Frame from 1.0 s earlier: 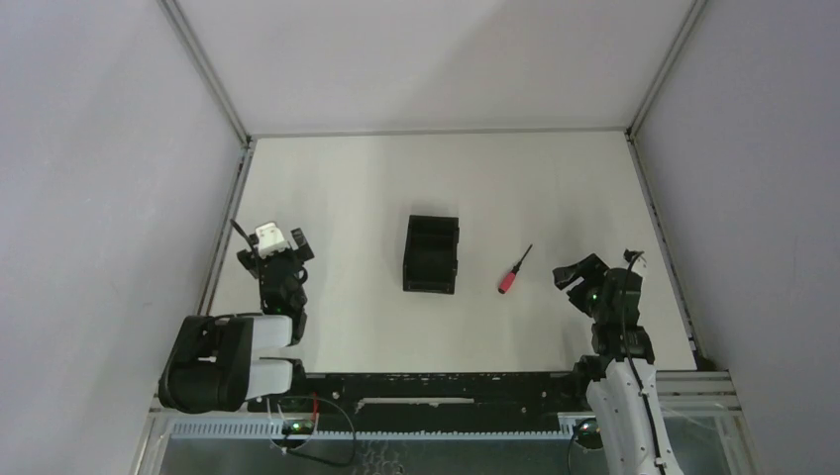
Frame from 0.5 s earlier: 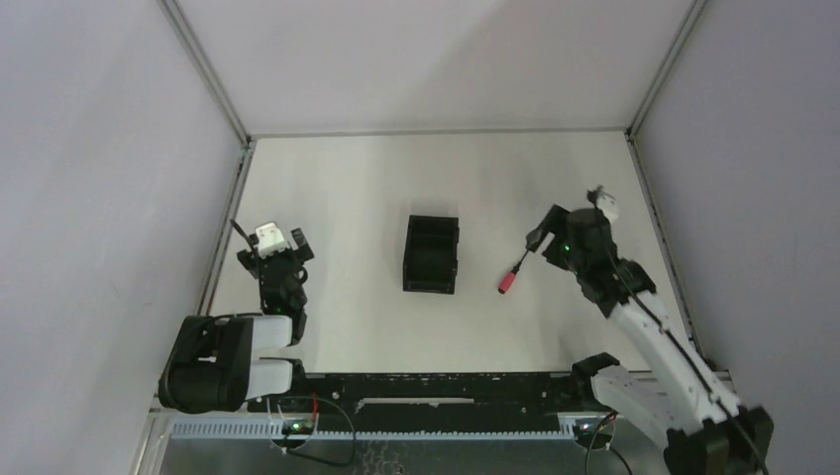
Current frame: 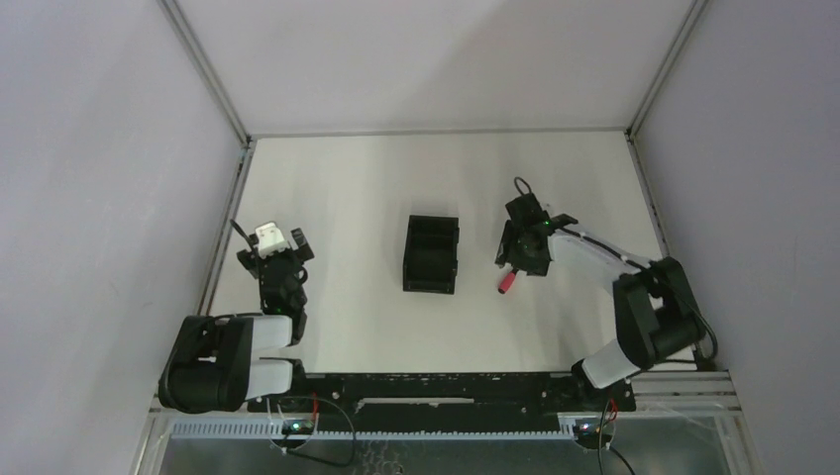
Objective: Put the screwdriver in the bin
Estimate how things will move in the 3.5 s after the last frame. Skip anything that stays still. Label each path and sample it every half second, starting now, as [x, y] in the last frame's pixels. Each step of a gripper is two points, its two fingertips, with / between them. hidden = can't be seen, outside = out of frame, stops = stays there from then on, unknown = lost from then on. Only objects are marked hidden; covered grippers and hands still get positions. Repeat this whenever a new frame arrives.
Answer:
red-handled screwdriver: [515, 270] [513, 269] [468, 214] [425, 223] [429, 250] [431, 259] stops
right gripper: [499, 264]/[524, 272] [508, 270]/[518, 272] [465, 222]/[475, 223] [422, 229]/[433, 227] [426, 254]/[435, 250] [425, 261]/[438, 255] [443, 249]/[460, 247] [505, 217]/[509, 229]

